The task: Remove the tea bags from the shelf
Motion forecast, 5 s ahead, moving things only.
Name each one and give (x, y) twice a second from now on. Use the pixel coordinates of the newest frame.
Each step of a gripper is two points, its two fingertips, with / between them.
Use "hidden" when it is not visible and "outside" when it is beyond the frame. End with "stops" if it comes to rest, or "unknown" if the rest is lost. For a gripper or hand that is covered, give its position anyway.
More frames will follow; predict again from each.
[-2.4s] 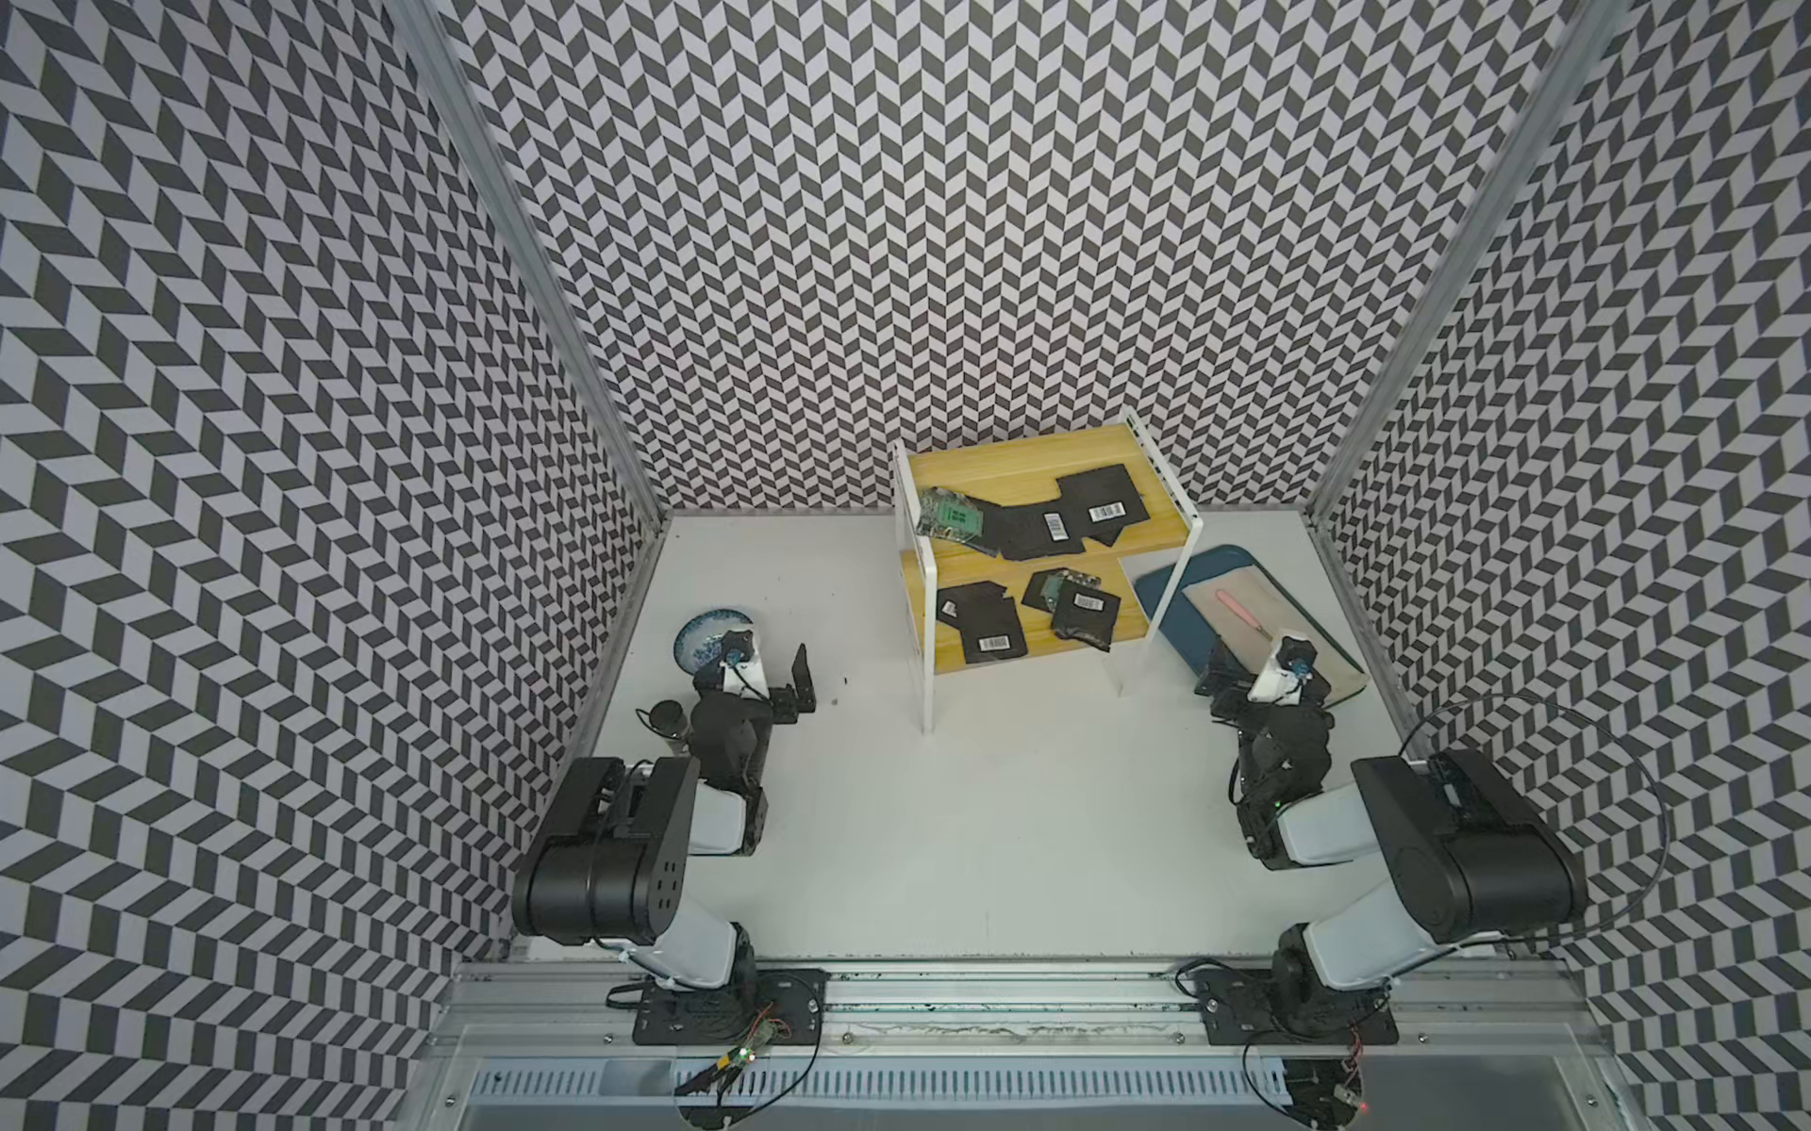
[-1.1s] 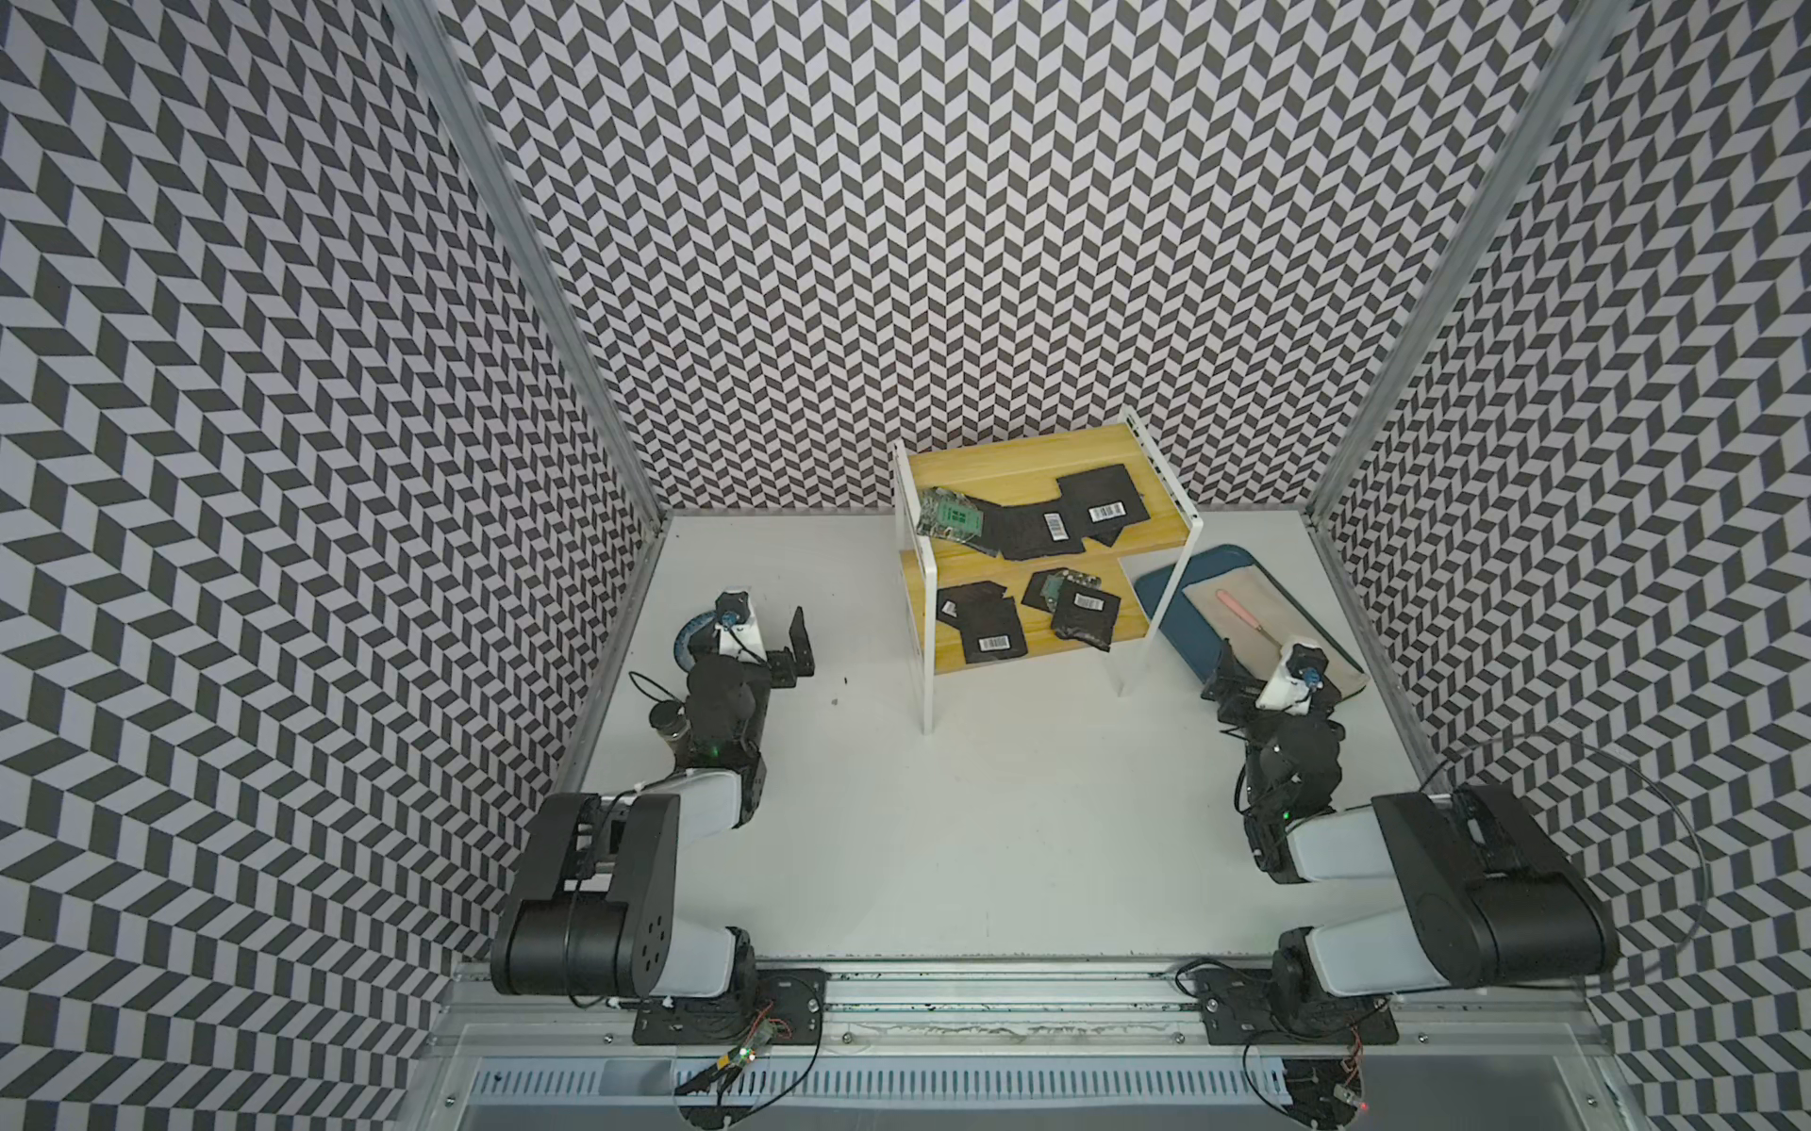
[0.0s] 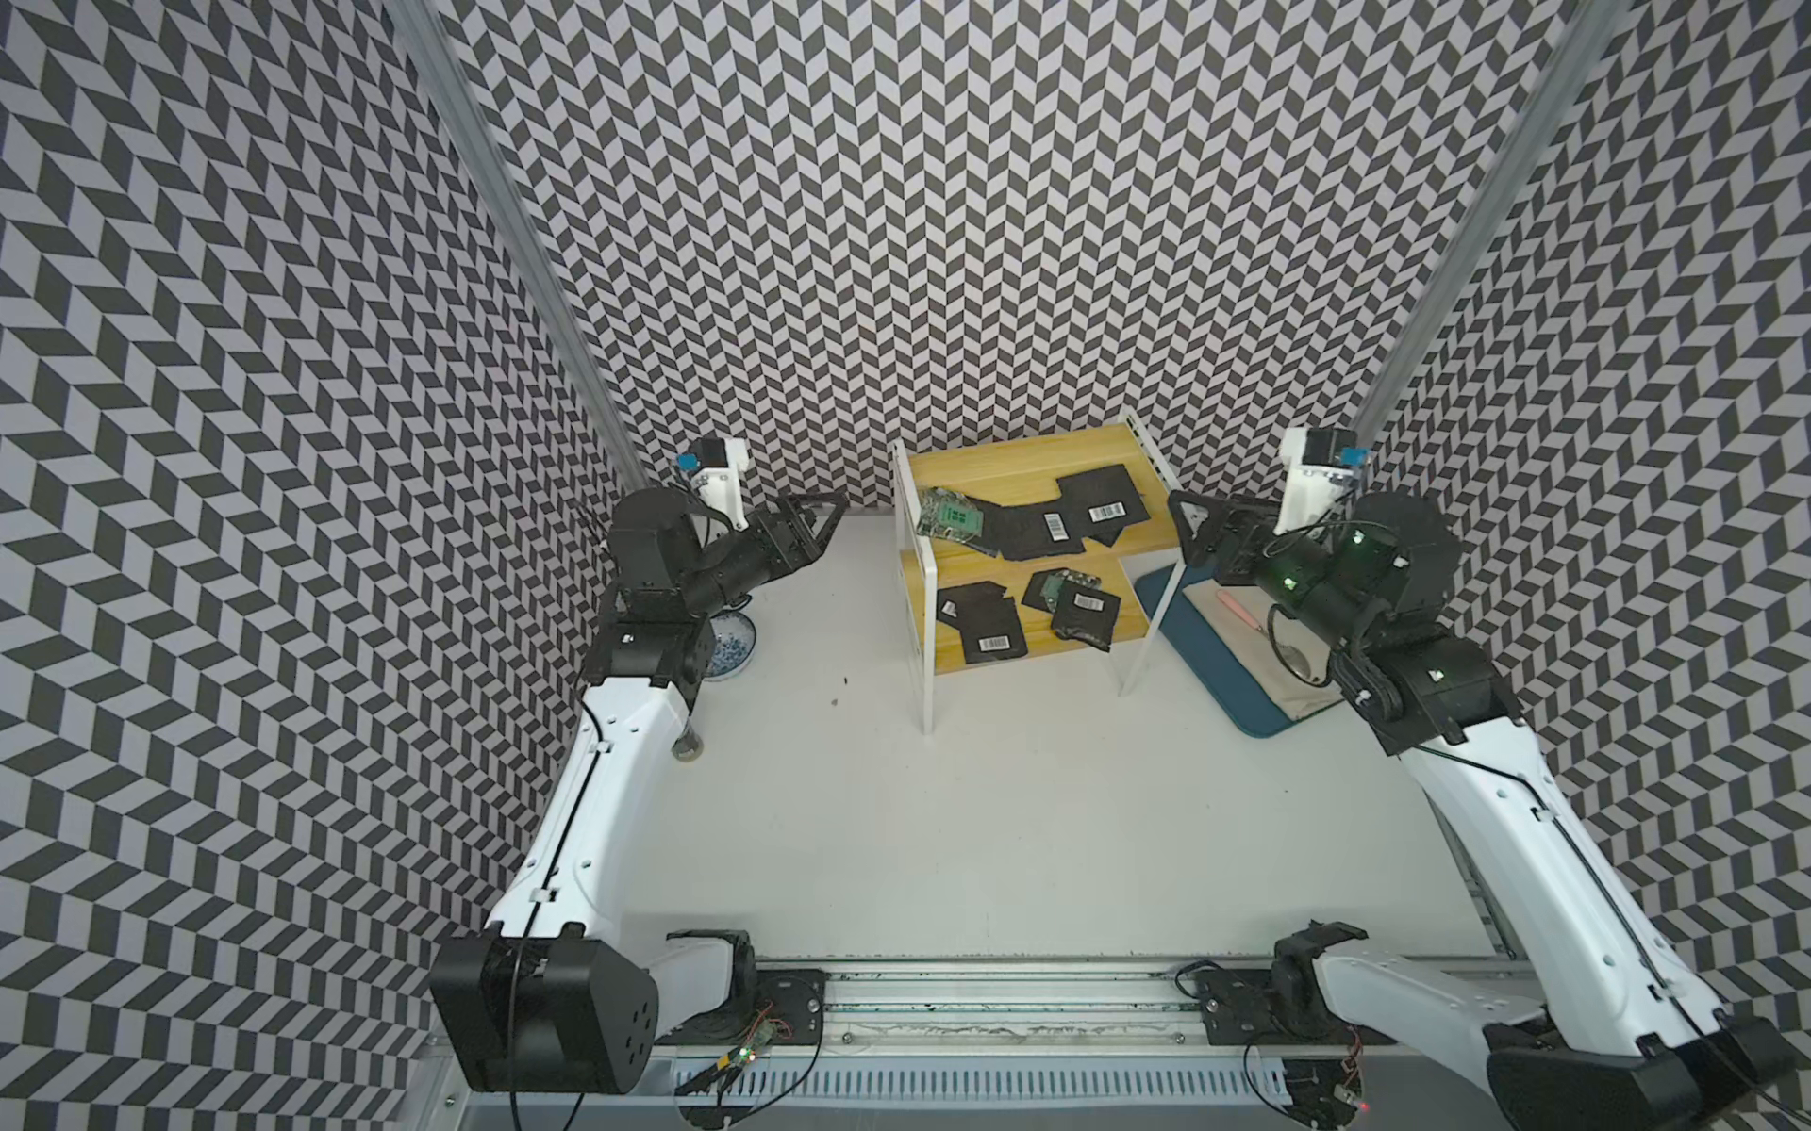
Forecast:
robot's left gripper: (813, 514)/(844, 499) (843, 536)/(871, 519) (860, 534)/(889, 518) (864, 547)/(891, 529) (866, 554)/(892, 536) (868, 562)/(894, 543) stops
robot's right gripper: (1172, 496)/(1228, 500) (1071, 524)/(1128, 495) (978, 572)/(1030, 521) (953, 571)/(1000, 521) (938, 561)/(984, 515) (942, 548)/(968, 522) (946, 534)/(954, 525) (939, 551)/(982, 508) (946, 554)/(983, 511) (939, 537)/(965, 506) (948, 523)/(950, 520)

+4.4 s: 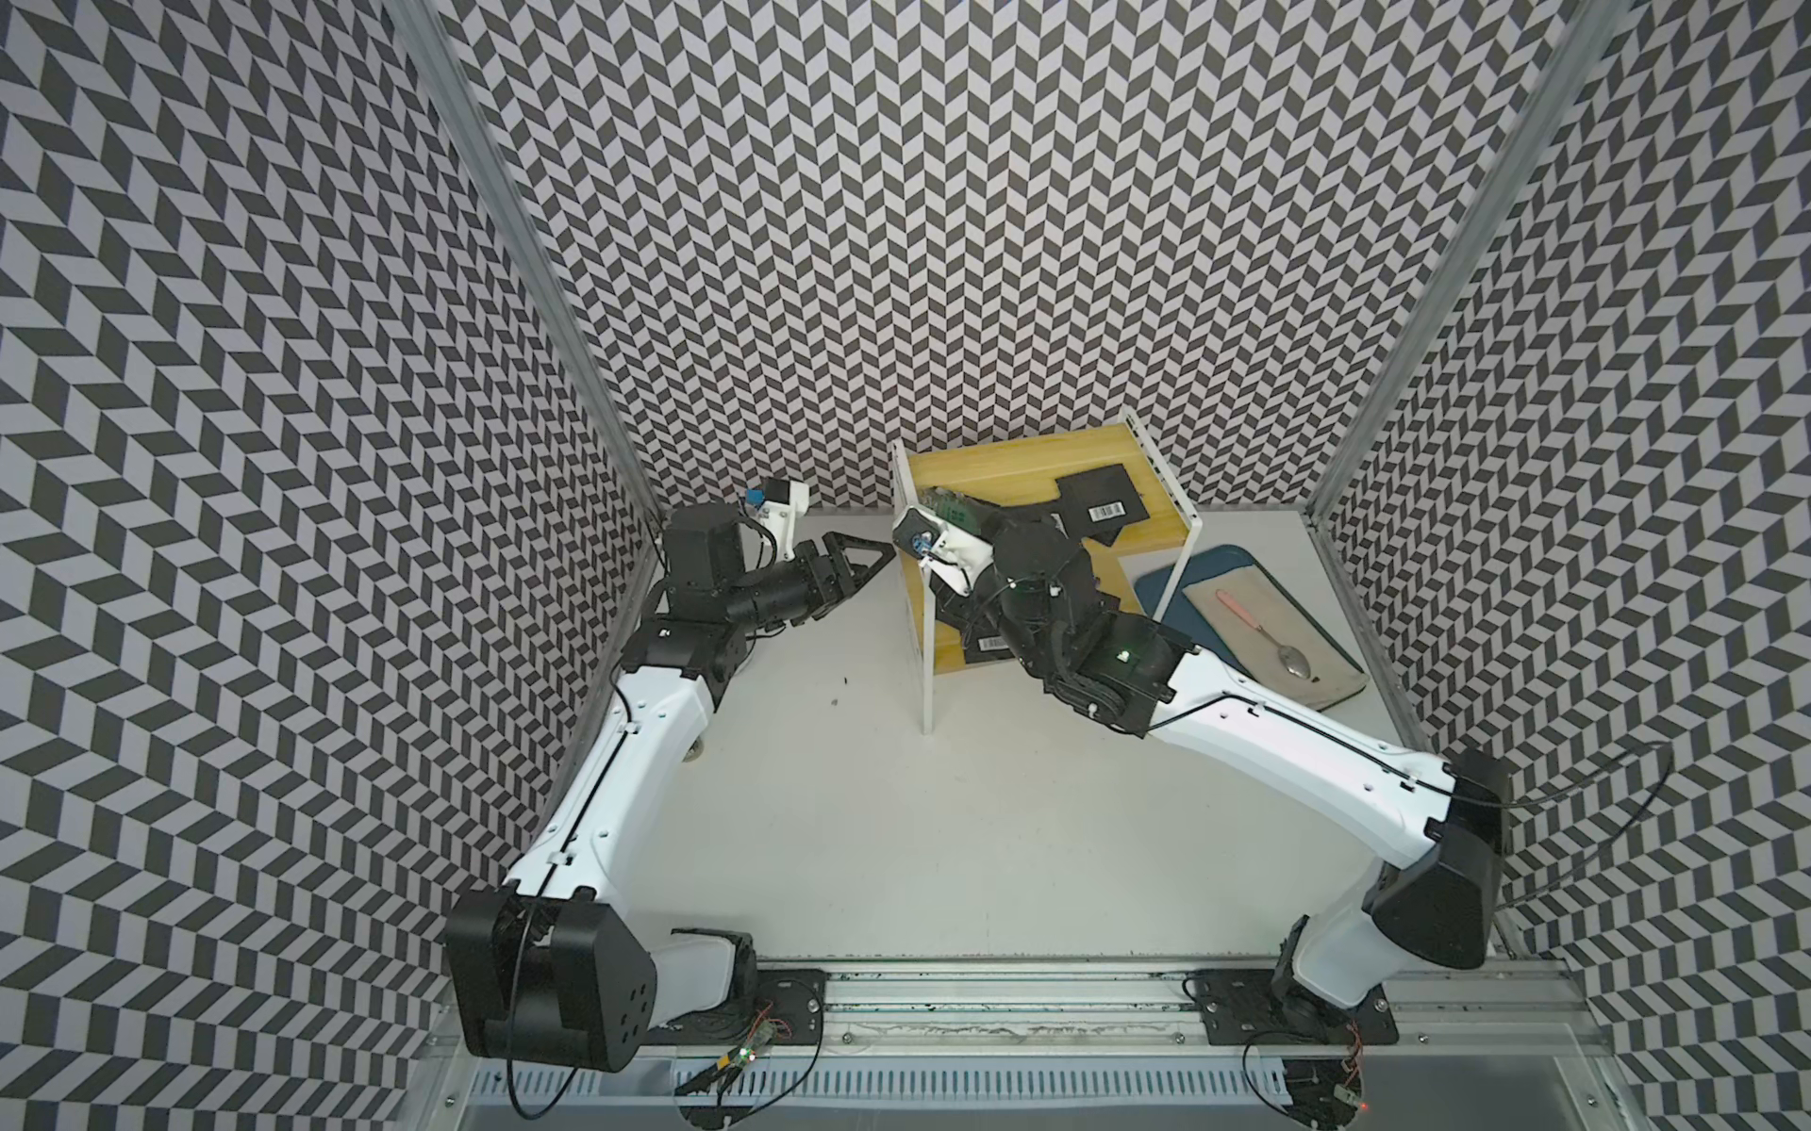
green and black tea bag: (959, 517) (968, 510) (985, 498) (1007, 497) (1010, 636) (990, 755) (970, 777) (952, 792) (943, 801) (945, 814) (945, 817)
robot's left gripper: (870, 570)/(894, 551) (870, 571)/(893, 553) (869, 570)/(892, 551) (862, 565)/(886, 547) (840, 584)/(870, 571) (816, 624)/(849, 608) (820, 645)/(852, 628) (823, 651)/(854, 634) (824, 654)/(854, 637) (823, 654)/(853, 636) (837, 654)/(869, 637)
robot's right gripper: (939, 543)/(971, 503) (946, 525)/(950, 519) (975, 494)/(978, 491) (1015, 487)/(1018, 484) (1026, 633)/(1028, 631) (1007, 745)/(1009, 744) (992, 763)/(993, 764) (966, 770)/(967, 771) (961, 777)/(964, 780) (968, 785)/(978, 796) (996, 706)/(1018, 715)

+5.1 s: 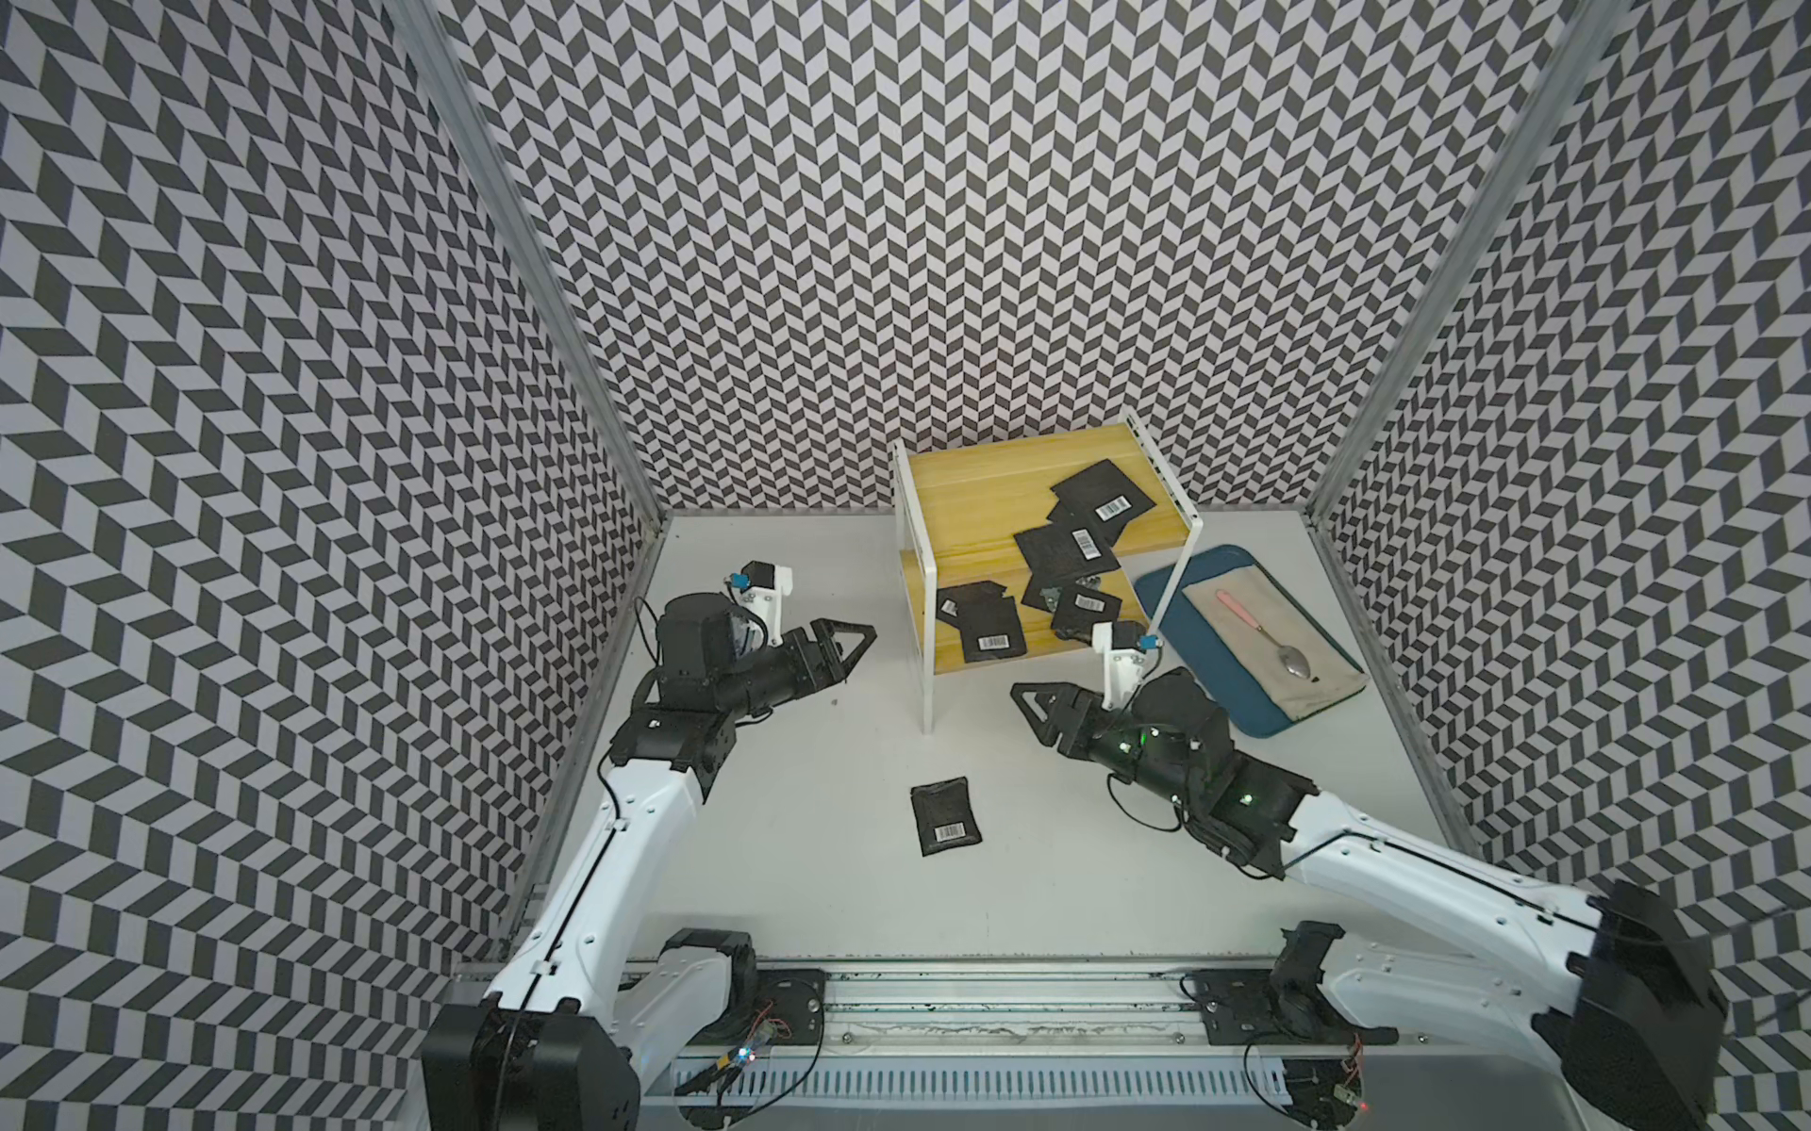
black tea bag with barcode: (1064, 551) (1064, 551) (1064, 551) (1064, 551) (1064, 551) (1062, 549) (1059, 546) (1065, 551) (1077, 564) (1081, 651) (1070, 734)
robot's left gripper: (841, 647)/(873, 632) (839, 598)/(872, 588) (848, 602)/(881, 591) (849, 612)/(882, 600) (849, 616)/(882, 605) (849, 618)/(882, 606) (849, 618)/(881, 606) (849, 618)/(881, 606) (849, 624)/(882, 614) (850, 643)/(883, 633) (852, 660)/(885, 649)
robot's right gripper: (1014, 688)/(1038, 695) (1086, 622)/(1114, 629) (1090, 592)/(1105, 610) (1093, 560)/(1100, 581) (1089, 555)/(1091, 567) (1088, 559)/(1088, 561) (1087, 550)/(1087, 552) (1088, 553)/(1089, 554) (1106, 568)/(1106, 568) (1113, 631)/(1114, 631) (1083, 750)/(1084, 750)

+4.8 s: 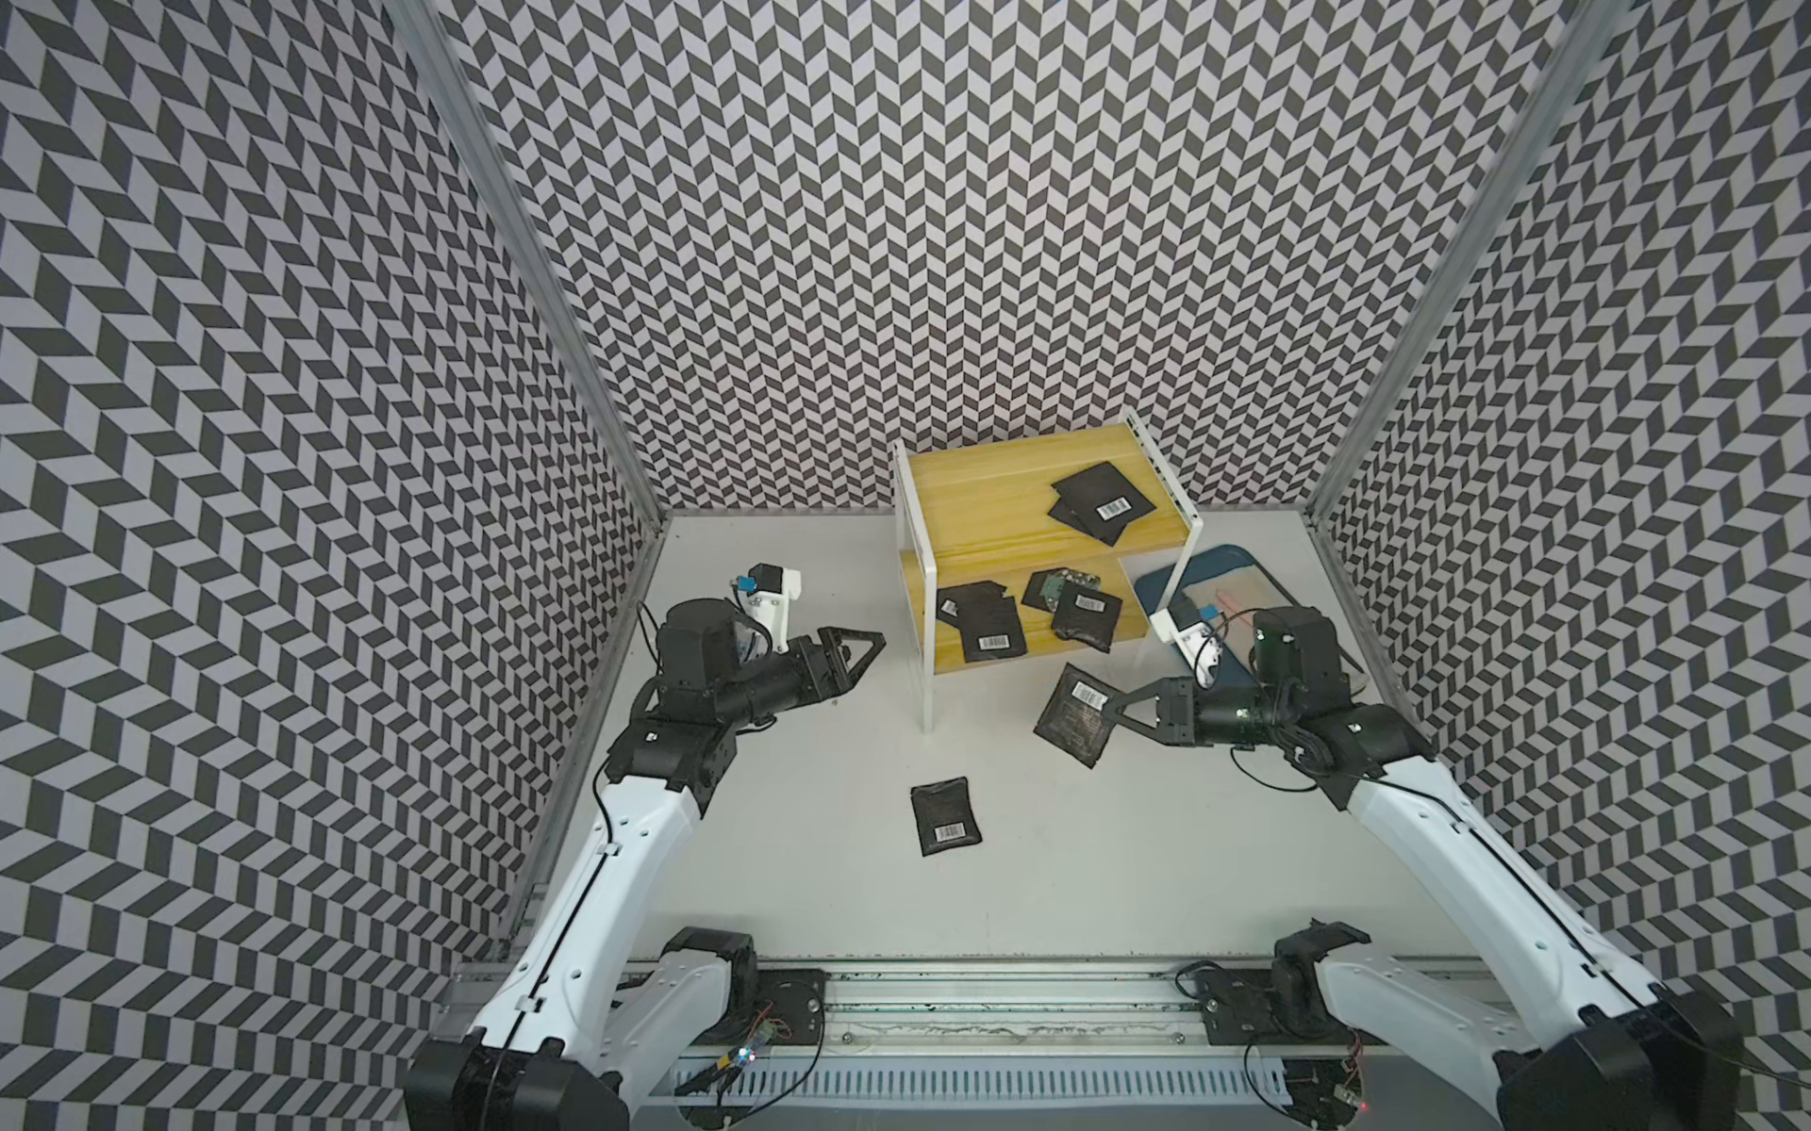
black tea bag with barcode: (1081, 713) (1053, 766) (1026, 810) (1005, 821) stops
robot's left gripper: (851, 651)/(884, 641) (852, 662)/(885, 651) (853, 670)/(885, 658) (853, 673)/(886, 660) (853, 672)/(886, 660) (853, 673)/(886, 660) (853, 673)/(886, 660) (853, 670)/(886, 658) (853, 647)/(886, 636) (862, 586)/(895, 577) (906, 545)/(944, 533)
robot's right gripper: (1102, 711)/(1103, 711) (1061, 788)/(1062, 788) (1042, 803)/(1043, 803) (1023, 812)/(1024, 812) (1025, 808)/(1027, 808) (1028, 814)/(1038, 815) (1027, 798)/(1040, 798) (1043, 755)/(1057, 752) (1066, 646)/(1096, 633) (1062, 503)/(1123, 489) (1059, 470)/(1128, 459)

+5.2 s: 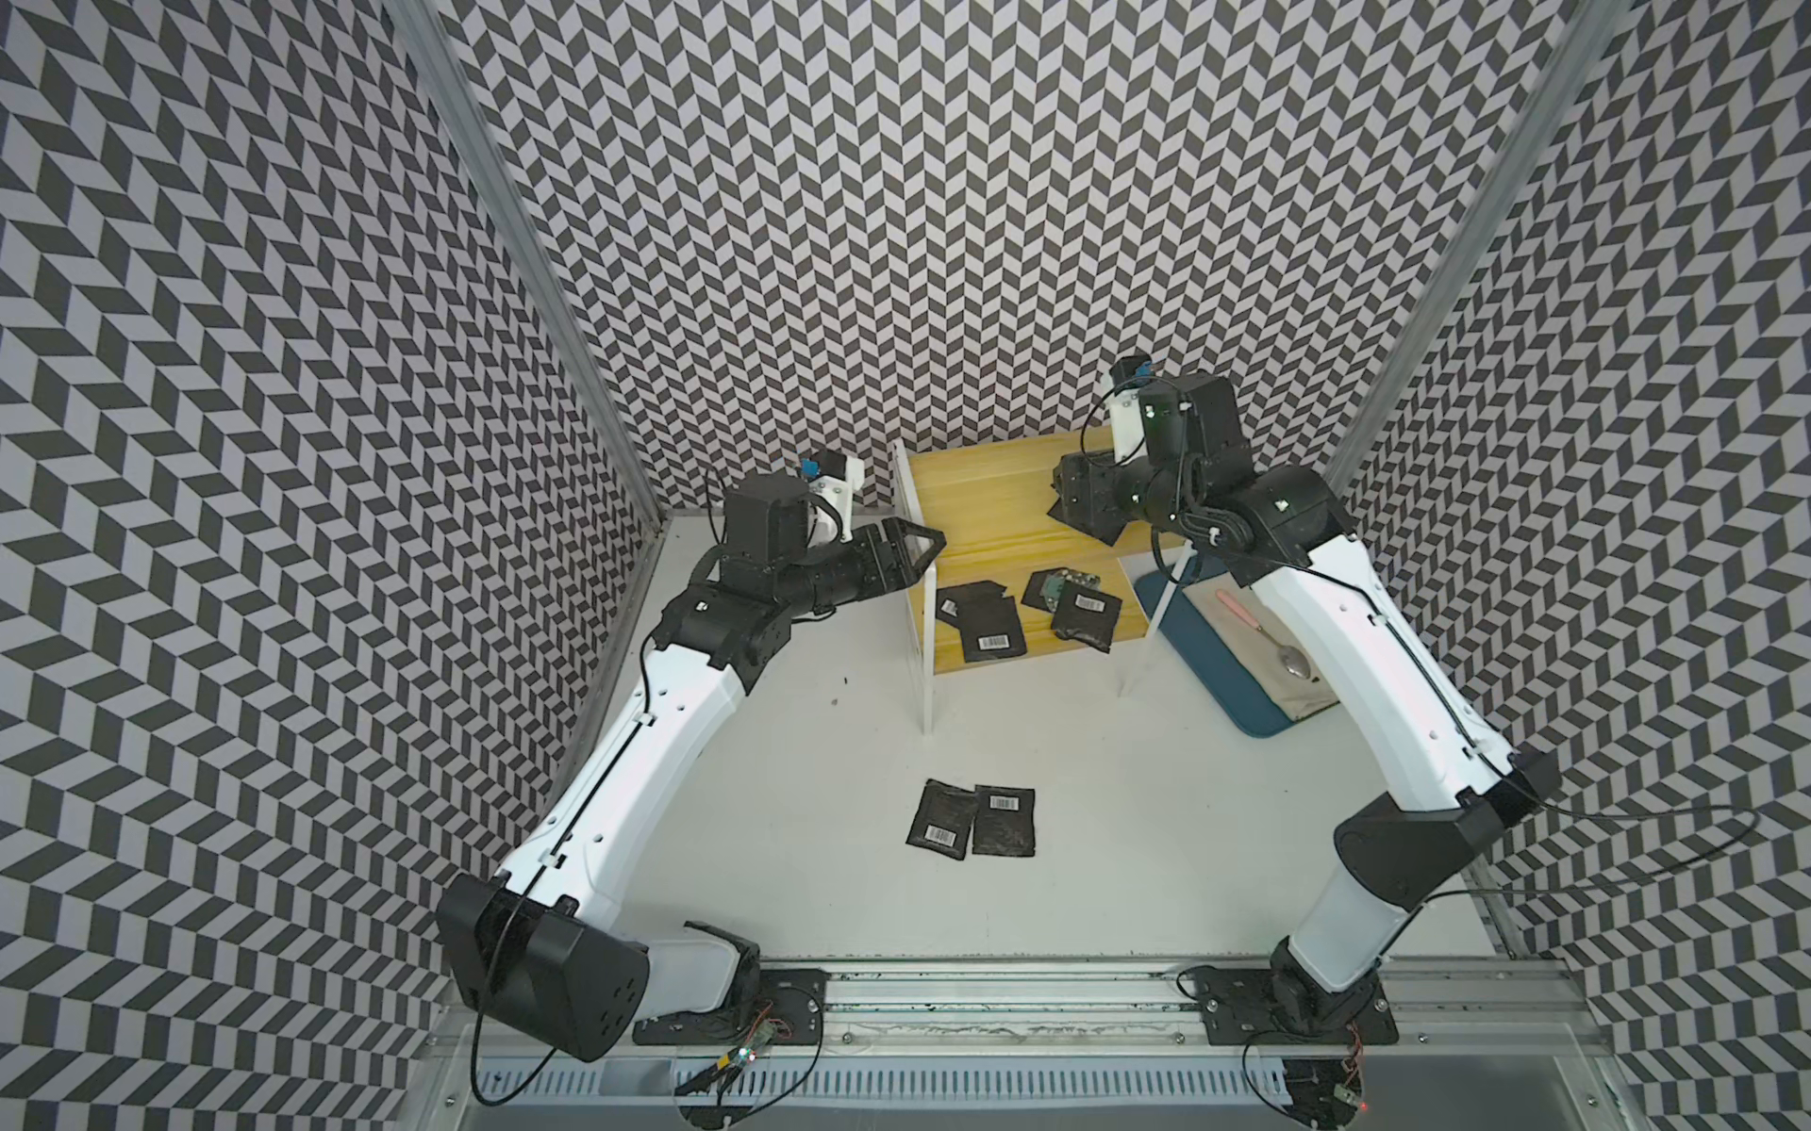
black tea bag with barcode: (1104, 498) (1104, 498) (1104, 498) (1102, 497) (1100, 490) (1122, 478) (1183, 520) (1173, 653) (1134, 762) (1097, 815) (1084, 826)
robot's left gripper: (902, 553)/(942, 540) (906, 548)/(940, 538) (906, 547)/(940, 537) (908, 546)/(942, 536) (909, 546)/(943, 536) (908, 547)/(943, 536) (903, 550)/(946, 537) (892, 544)/(941, 533) (869, 592)/(918, 580) (867, 621)/(915, 608) (866, 630)/(913, 616)
robot's right gripper: (1057, 474)/(1128, 462) (1035, 487)/(1104, 473) (1040, 489)/(1099, 478) (1054, 485)/(1079, 480) (1070, 474)/(1077, 473) (1106, 422)/(1113, 421) (1156, 472)/(1162, 471) (1137, 630)/(1142, 628) (1088, 745)/(1093, 742) (1069, 795)/(1076, 793) (1055, 801)/(1065, 798)

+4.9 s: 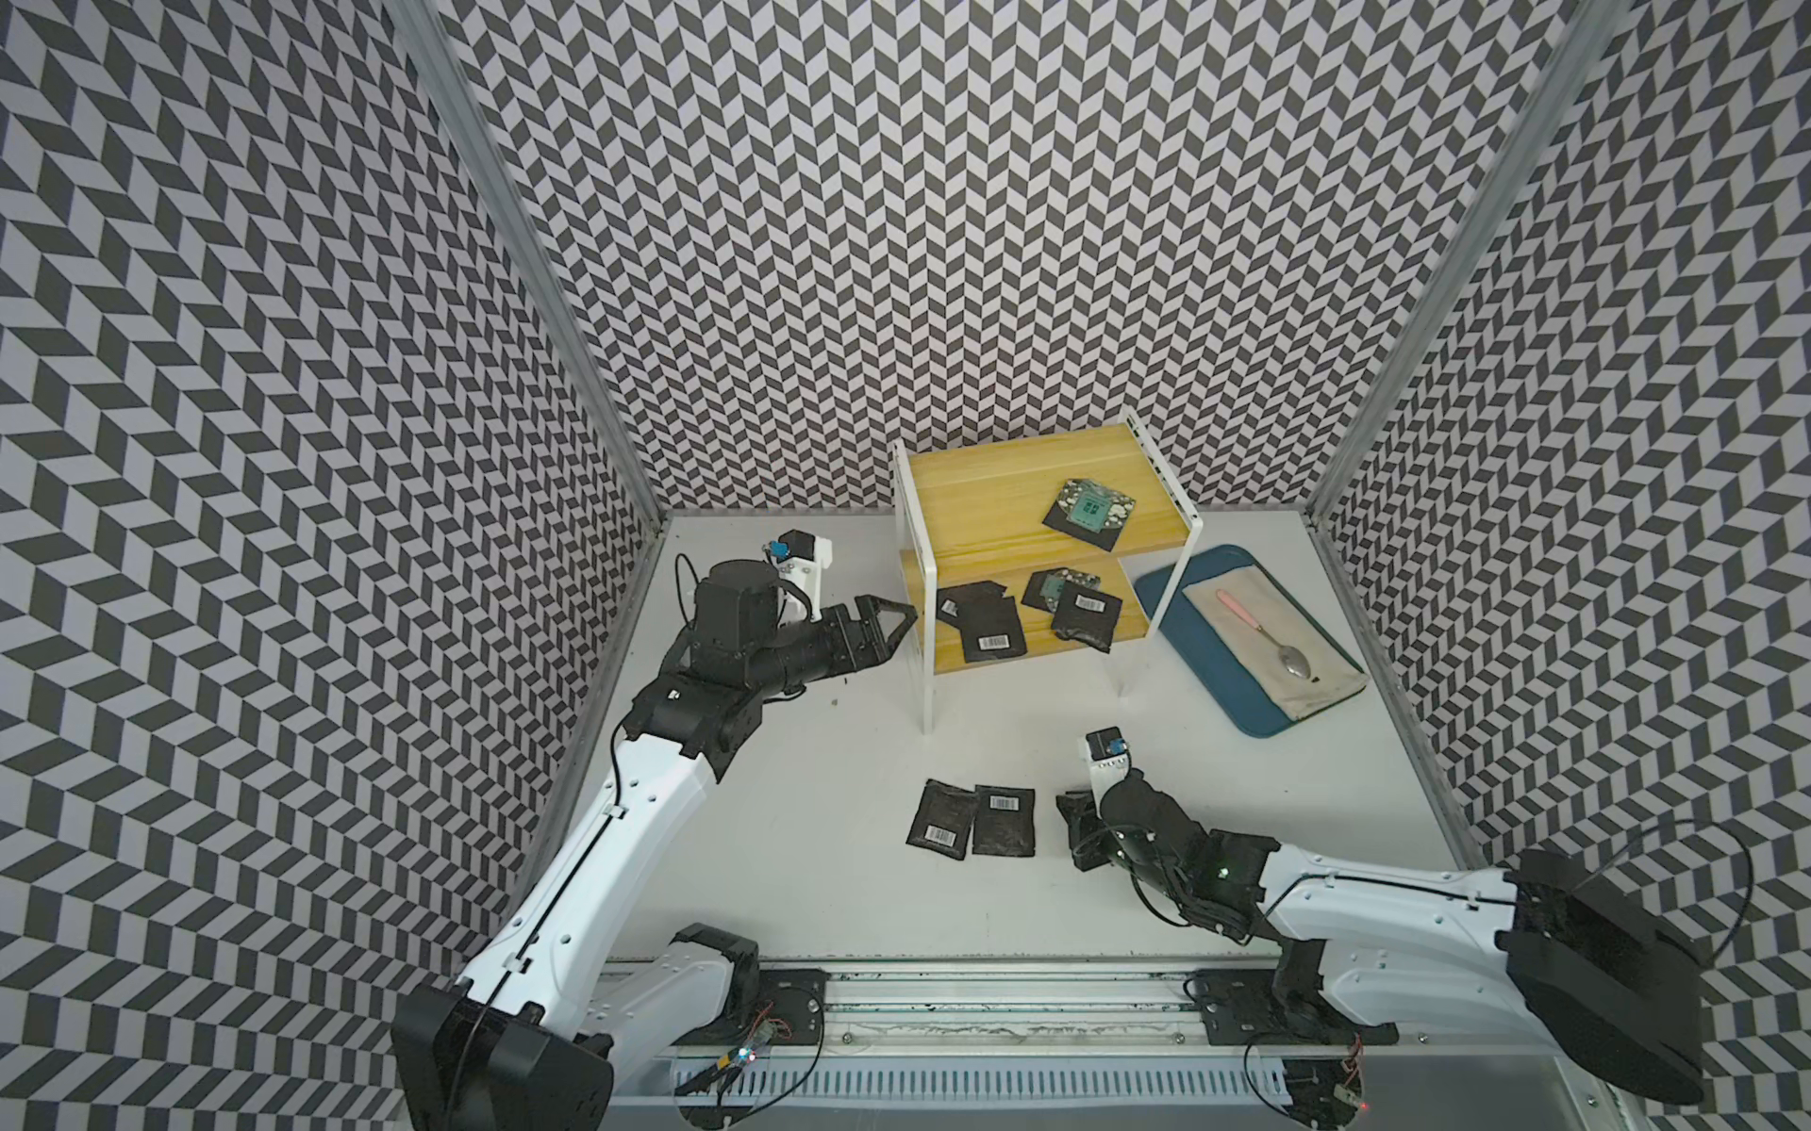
robot's left gripper: (866, 627)/(914, 613) (867, 633)/(913, 619) (867, 638)/(911, 623) (867, 641)/(911, 626) (862, 604)/(905, 592) (879, 539)/(920, 527) (891, 550)/(926, 538) stops
robot's right gripper: (1057, 801)/(1066, 798) (1045, 801)/(1058, 797) (1029, 796)/(1057, 788) (1025, 774)/(1056, 766) (1038, 730)/(1086, 710) (1047, 599)/(1117, 578) (1037, 487)/(1117, 475) (1023, 501)/(1102, 488) (1019, 512)/(1095, 499) (1023, 521)/(1096, 509) (1019, 542)/(1091, 522)

